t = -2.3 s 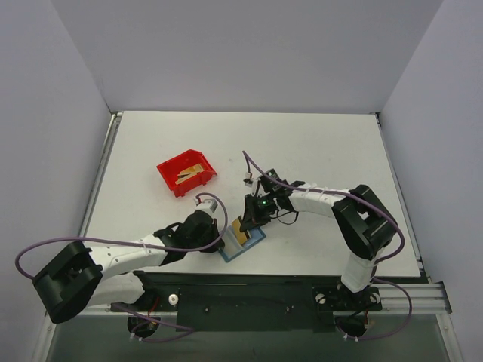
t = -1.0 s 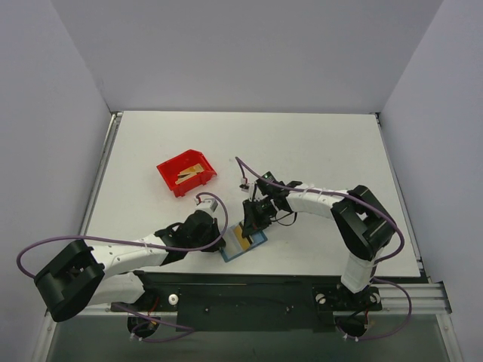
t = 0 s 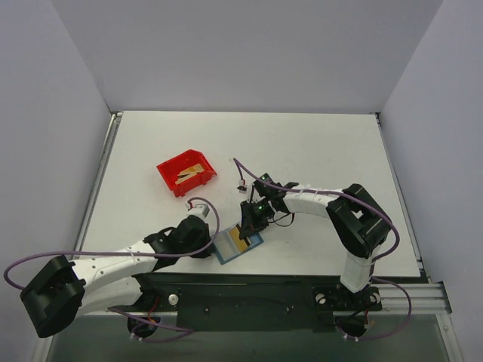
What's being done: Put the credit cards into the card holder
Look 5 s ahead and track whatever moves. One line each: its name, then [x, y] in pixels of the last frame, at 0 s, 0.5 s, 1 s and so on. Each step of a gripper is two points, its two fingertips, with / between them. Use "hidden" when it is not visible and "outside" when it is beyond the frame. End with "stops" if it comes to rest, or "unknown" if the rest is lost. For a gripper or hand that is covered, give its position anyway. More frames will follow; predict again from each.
gold credit card with black stripe: [239, 238] [239, 238] [238, 238] [236, 239] [234, 240] [230, 242] [229, 243] [231, 244] [234, 244] stops
robot's left gripper: [214, 249]/[214, 249] [216, 249]/[216, 249] [217, 249]/[217, 249] [218, 248]/[218, 248] [218, 248]/[218, 248] [218, 248]/[218, 248] [216, 238]/[216, 238] [223, 240]/[223, 240] stops
robot's right gripper: [240, 238]/[241, 238] [239, 237]/[241, 237] [238, 237]/[240, 237] [236, 239]/[237, 238] [234, 240]/[235, 240] [229, 241]/[230, 242] [228, 243]/[230, 243] [229, 243]/[231, 243] [229, 241]/[237, 239] [237, 237]/[246, 234] [243, 234]/[248, 233]

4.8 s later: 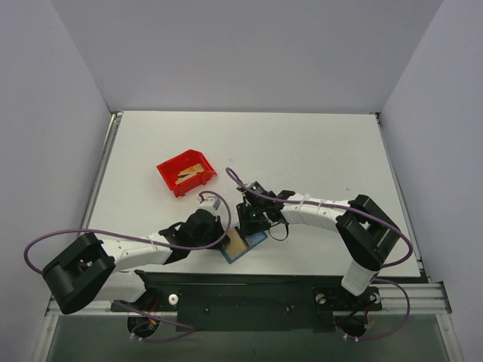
robot's left gripper: [228, 240]/[228, 240] [220, 245]/[220, 245] stops
robot's right gripper: [242, 234]/[249, 232] [244, 234]/[247, 233] [242, 237]/[244, 236] [240, 239]/[241, 238] [241, 232]/[254, 226] [249, 226]/[267, 218] [251, 229]/[256, 226] [248, 238]/[250, 237] [243, 242]/[245, 241] [245, 238]/[247, 237] [248, 230]/[261, 223]

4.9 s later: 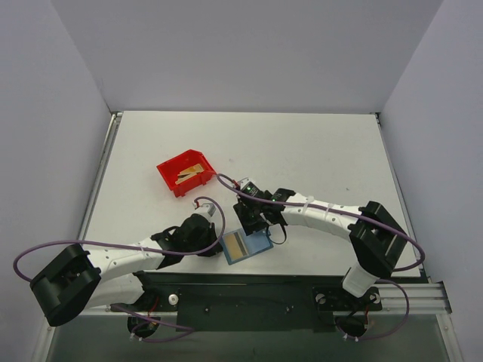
blue card holder: [248, 244] [248, 244] [248, 244] [253, 240] [261, 234] [263, 231] [259, 233] [255, 235] [253, 233] stops
gold credit card with black stripe: [235, 246] [235, 246] [235, 246] [243, 241] [252, 236] [257, 233] hidden hidden hidden hidden hidden
robot's left gripper: [221, 248]/[221, 248] [221, 248]/[221, 248] [221, 248]/[221, 248] [222, 248]/[222, 248] [231, 244]/[231, 244] [236, 243]/[236, 243] [226, 247]/[226, 247] [212, 250]/[212, 250] [208, 252]/[208, 252] [205, 241]/[205, 241] [224, 224]/[224, 224]
robot's right gripper: [247, 230]/[258, 224] [254, 232]/[268, 224] [263, 230]/[269, 226] [267, 228]/[269, 227] [277, 214]/[279, 213] [272, 214]/[275, 213] [247, 222]/[249, 221] [233, 237]/[235, 237] [222, 236]/[233, 235] [233, 209]/[241, 209] [249, 230]/[252, 230]

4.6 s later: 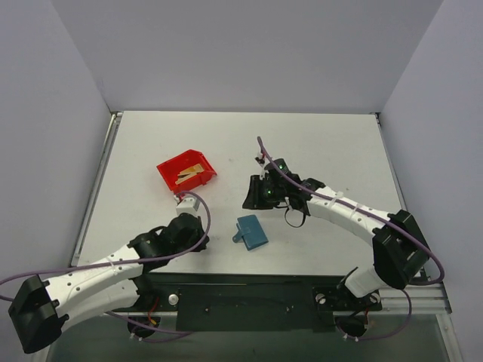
blue card holder: [251, 232] [251, 232] [250, 233] [250, 233] [250, 232] [251, 232] [250, 231] [249, 230] [258, 230] [269, 229] [279, 228]
robot's left gripper: [207, 238]/[207, 238] [229, 221]/[229, 221] [240, 227]/[240, 227] [233, 240]/[233, 240] [235, 239]/[235, 239] [235, 239]/[235, 239] [238, 237]/[238, 237] [238, 237]/[238, 237] [230, 231]/[230, 231] [226, 227]/[226, 227] [218, 230]/[218, 230]
robot's right gripper: [243, 207]/[248, 206] [249, 234]/[252, 234] [246, 235]/[249, 234] [246, 234]/[249, 234] [249, 218]/[260, 217] [256, 229]/[270, 230] [249, 228]/[258, 229] [254, 228]/[256, 229] [272, 209]/[274, 209] [287, 213]/[289, 212] [268, 227]/[276, 222]

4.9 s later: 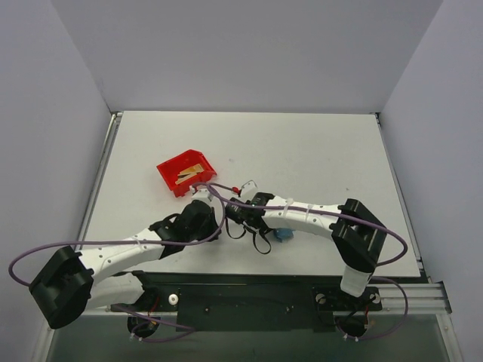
blue card holder: [279, 228] [275, 228] [271, 228] [269, 229] [268, 231] [268, 232] [267, 236] stops
robot's left gripper: [219, 230]/[219, 230] [218, 225]/[218, 225] [257, 206]/[257, 206] [271, 216]/[271, 216] [271, 221]/[271, 221] [264, 231]/[264, 231] [261, 235]/[261, 235] stops
robot's right gripper: [271, 225]/[278, 221] [272, 213]/[280, 211] [285, 218]/[294, 218] [285, 223]/[290, 224] [285, 222]/[288, 222] [286, 221]/[288, 221] [280, 222]/[283, 223] [266, 231]/[268, 231] [262, 233]/[272, 232] [270, 220]/[275, 220] [274, 228]/[277, 228]

